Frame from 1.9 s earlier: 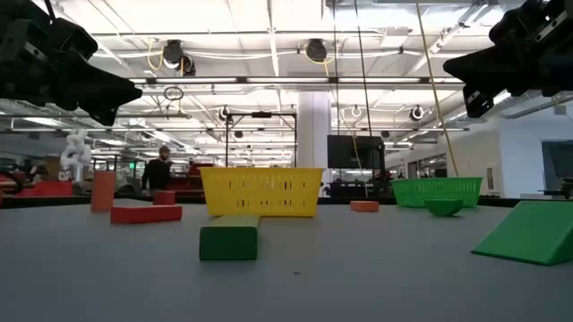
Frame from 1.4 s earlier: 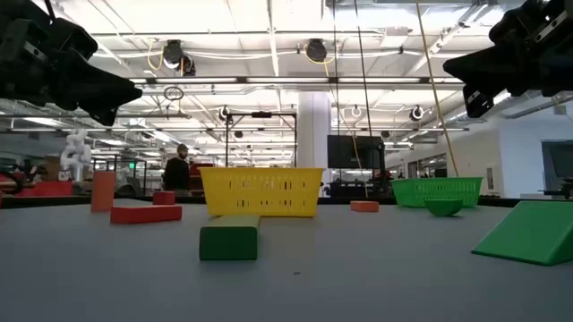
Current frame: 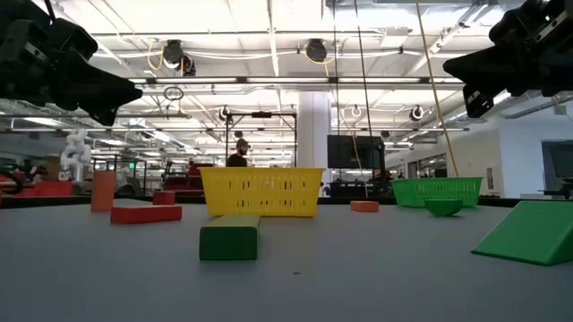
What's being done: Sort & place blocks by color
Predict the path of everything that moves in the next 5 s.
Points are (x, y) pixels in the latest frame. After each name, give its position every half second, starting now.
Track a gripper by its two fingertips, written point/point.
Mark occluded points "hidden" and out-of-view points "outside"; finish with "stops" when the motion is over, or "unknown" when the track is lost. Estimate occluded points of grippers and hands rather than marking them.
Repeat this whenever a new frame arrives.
robot's left gripper: (143, 94)/(135, 88) (143, 94)/(135, 88) (143, 89)/(136, 80) outside outside outside outside (160, 41)/(170, 35) (128, 95)/(147, 94) (112, 132)/(137, 133) (103, 159)/(131, 162)
robot's right gripper: (445, 77)/(445, 77) (445, 77)/(445, 77) (445, 77)/(445, 77) outside outside outside outside outside outside outside outside

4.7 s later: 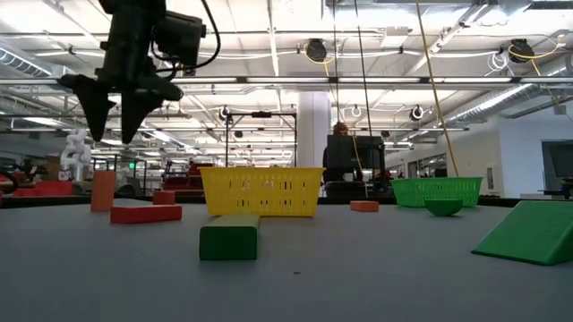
orange cylinder block: (103, 191) (103, 191) (103, 191) (103, 191) (103, 191) (110, 191) (113, 191) (120, 193) (153, 195) (203, 198) hidden
robot's left gripper: (99, 143)/(126, 146) (87, 167)/(115, 173) (94, 169)/(117, 176) (100, 172)/(124, 176) (88, 177)/(115, 182) (98, 187)/(125, 189) (103, 187)/(130, 190) (103, 199)/(120, 201) (119, 202)/(120, 202) (142, 187)/(154, 186) (210, 131)/(214, 136)
robot's right gripper: outside outside outside outside outside outside outside outside outside outside/(344, 6) outside/(317, 12)

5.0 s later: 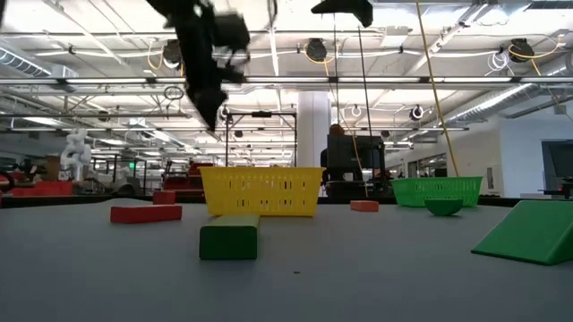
orange cylinder block: hidden hidden hidden hidden hidden hidden hidden hidden (208, 198) (224, 168) (245, 132)
robot's left gripper: (210, 131)/(214, 136) (221, 160)/(219, 164) (220, 177)/(216, 187) (220, 185)/(218, 192) (222, 200)/(219, 207) (217, 205)/(216, 208) (224, 184)/(223, 185) (224, 182)/(223, 189) (212, 204)/(209, 209) (210, 210)/(209, 213) (228, 159)/(230, 158)
robot's right gripper: outside/(317, 12) outside/(330, 3) outside/(330, 1) outside outside outside outside outside outside stops

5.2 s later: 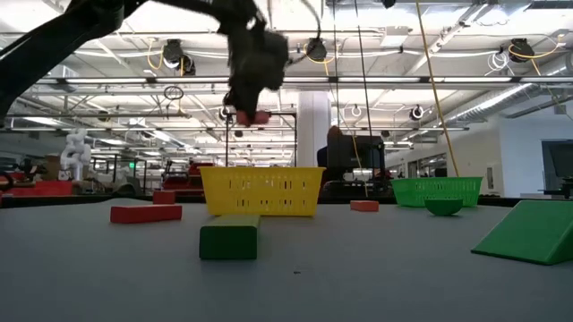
orange cylinder block: (253, 117) (272, 108) (280, 132) (280, 178) (280, 206) stops
robot's left gripper: (251, 123)/(255, 118) (275, 95)/(281, 88) (283, 143)/(291, 138) (269, 156)/(288, 147) (315, 83)/(331, 62) (293, 2)/outside outside outside outside outside outside
robot's right gripper: outside outside outside outside (382, 48)/(396, 70) (369, 104)/(385, 120) (406, 129)/(422, 140) (433, 158)/(444, 163) (460, 191)/(467, 191) (441, 193)/(448, 194) (452, 206)/(459, 205)

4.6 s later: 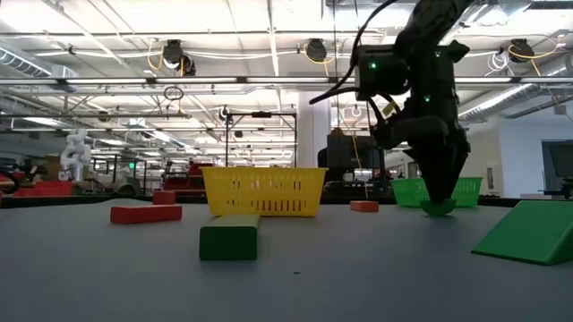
green half-round block: (438, 207) (441, 207) (403, 146) (417, 140) hidden hidden hidden hidden hidden hidden hidden
robot's left gripper: outside outside outside outside outside outside (233, 79)/(245, 71) (205, 134)/(215, 134) (173, 158)/(183, 159) (163, 175)/(174, 177) (162, 184)/(175, 186)
robot's right gripper: (440, 194)/(447, 194) (450, 206)/(456, 205) (400, 146)/(408, 150) (415, 142)/(424, 143) (417, 159)/(429, 159) (397, 145)/(413, 153) (347, 42)/(350, 68) (341, 1)/(342, 31) outside/(337, 24) outside/(337, 22) (336, 2)/(340, 33)

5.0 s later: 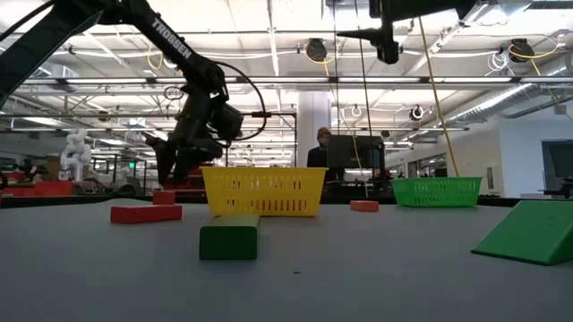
small red block: (164, 199) (164, 199) (164, 199) (164, 199) (164, 199) (164, 199) (164, 199) (171, 198) (198, 179) (292, 89) (337, 21)
robot's left gripper: (162, 184)/(175, 186) (166, 188)/(179, 190) (166, 188)/(180, 191) (164, 187)/(181, 191) (140, 197)/(167, 203) (151, 199)/(177, 203) (159, 201)/(184, 205) (163, 201)/(173, 203) (198, 185)/(209, 183) (296, 79)/(303, 70) (336, 18)/(341, 3)
robot's right gripper: (336, 2)/(340, 33) (338, 3)/(342, 35) outside/(344, 31) outside/(352, 30) outside/(360, 28) outside/(361, 28) outside/(361, 28) outside/(362, 30) (359, 6)/(362, 35) (350, 20)/(354, 47) outside/(346, 7)

